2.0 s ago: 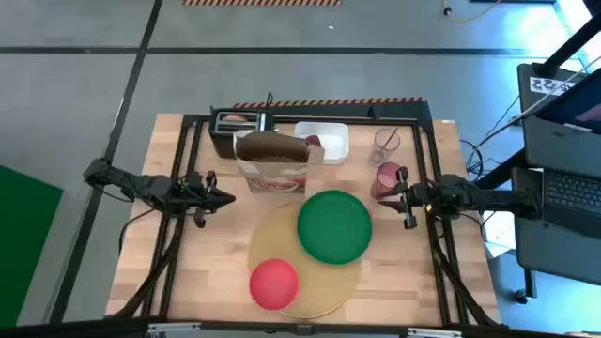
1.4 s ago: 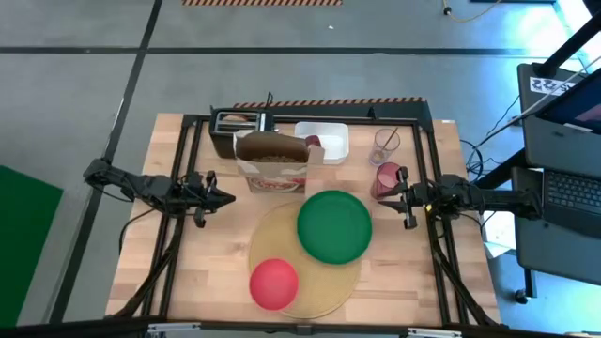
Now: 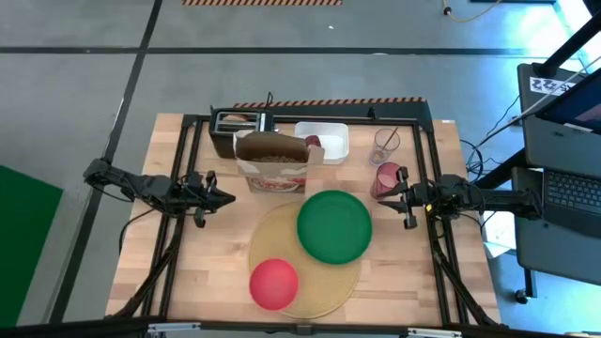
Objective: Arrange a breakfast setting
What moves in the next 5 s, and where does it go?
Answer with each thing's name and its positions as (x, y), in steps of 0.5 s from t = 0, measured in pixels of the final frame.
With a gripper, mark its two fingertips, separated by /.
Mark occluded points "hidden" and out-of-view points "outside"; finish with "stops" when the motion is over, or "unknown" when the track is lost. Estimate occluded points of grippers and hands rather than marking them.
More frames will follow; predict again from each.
robot's left gripper: (236, 199)/(235, 199) (236, 199)/(235, 199) (235, 195)/(235, 196) (222, 166)/(221, 166) (187, 131)/(187, 131) (176, 117)/(177, 119) (182, 120)/(184, 122) (211, 135)/(212, 138) (230, 102)/(232, 105) (214, 117)/(215, 120) (226, 149)/(227, 150)
robot's right gripper: (378, 202)/(377, 197) (397, 175)/(397, 170) (408, 151)/(408, 147) (407, 137)/(409, 133) (371, 133)/(374, 129) (382, 116)/(385, 112) (384, 111)/(386, 107) (381, 111)/(384, 107) (383, 111)/(385, 107) (381, 114)/(384, 110) (378, 116)/(380, 112)

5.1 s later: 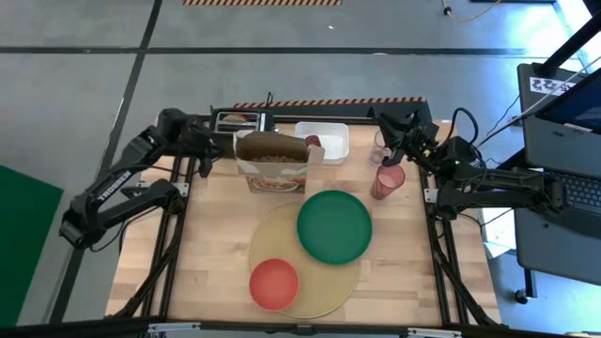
orange and grey cereal box: (275, 163) (275, 163) (275, 163) (276, 163) (279, 163) (288, 163) (298, 163) (307, 162) (309, 159) (310, 156) (311, 154)
robot's left gripper: (227, 152)/(227, 152) (229, 162)/(229, 162) (228, 158)/(230, 167) (239, 162)/(238, 181) (250, 167)/(249, 187) (261, 171)/(261, 189) (271, 168)/(272, 187) (281, 173)/(282, 191) (286, 167)/(289, 183) (285, 172)/(287, 183) (283, 172)/(285, 182)

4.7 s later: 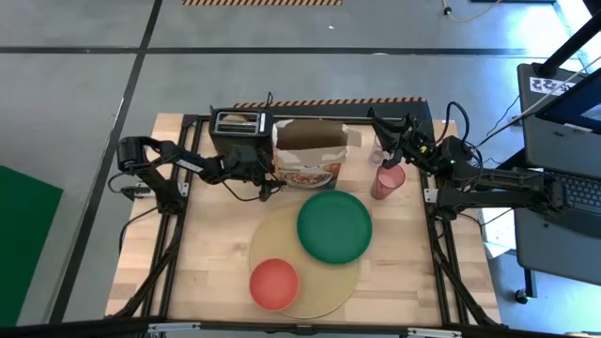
orange and grey cereal box: (311, 154) (312, 153) (317, 152) (326, 149) (323, 148) (311, 152) (300, 156) (278, 176) (257, 196) (239, 212) (232, 218)
robot's left gripper: (283, 173)/(285, 183) (284, 171)/(286, 181) (287, 175)/(289, 184) (284, 165)/(286, 174) (281, 165)/(283, 172) (277, 155)/(278, 163) (246, 156)/(245, 165) (213, 170)/(208, 180) (217, 181)/(211, 187) (211, 177)/(205, 183) (204, 182)/(197, 188)
robot's right gripper: (372, 121)/(374, 117) (372, 122)/(373, 119) (372, 122)/(373, 118) (377, 120)/(379, 115) (403, 105)/(406, 101) (410, 105)/(413, 101) (435, 101)/(439, 97) (417, 108)/(421, 105) (409, 110)/(413, 106) (387, 116)/(390, 113) (378, 119)/(381, 115)

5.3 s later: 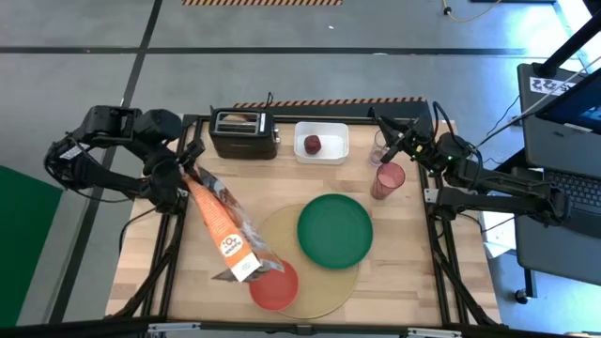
orange and grey cereal box: (229, 225) (231, 233) (237, 239) (242, 244) (243, 244) (243, 244) (243, 244) (244, 243) (245, 241) stops
robot's left gripper: (203, 185)/(196, 191) (206, 193)/(199, 197) (211, 198)/(205, 202) (217, 200)/(210, 204) (218, 204)/(211, 207) (220, 203)/(213, 206) (220, 203)/(214, 205) (220, 201)/(214, 203) stops
robot's right gripper: (377, 119)/(381, 116) (376, 121)/(380, 117) (374, 124)/(377, 120) (372, 127)/(375, 124) (371, 130)/(374, 126) (371, 130)/(374, 126) (370, 133)/(374, 129) stops

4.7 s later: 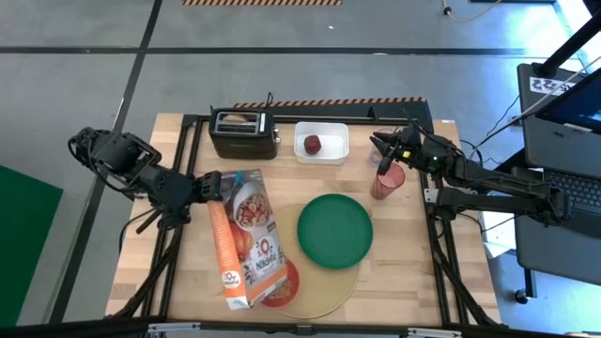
robot's right gripper: (370, 136)/(373, 133) (370, 137)/(373, 133) (370, 137)/(373, 133) (370, 137)/(373, 133) (369, 138)/(372, 134) (369, 138)/(372, 135) (369, 138)/(372, 135) (369, 138)/(372, 135) (368, 139)/(371, 136) (368, 136)/(371, 133) (318, 161)/(318, 161)

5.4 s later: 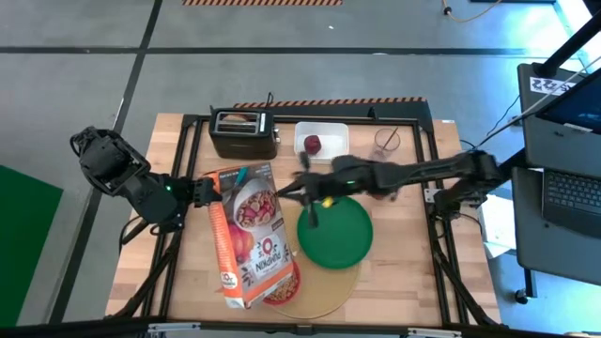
robot's right gripper: (274, 194)/(274, 193) (264, 211)/(264, 211) (262, 211)/(262, 210) (266, 203)/(266, 202) (264, 206)/(264, 205) (266, 204)/(266, 203) (267, 203)/(267, 203) (266, 197)/(266, 196) (268, 201)/(268, 200) (270, 199)/(269, 198) (267, 192)/(267, 191)

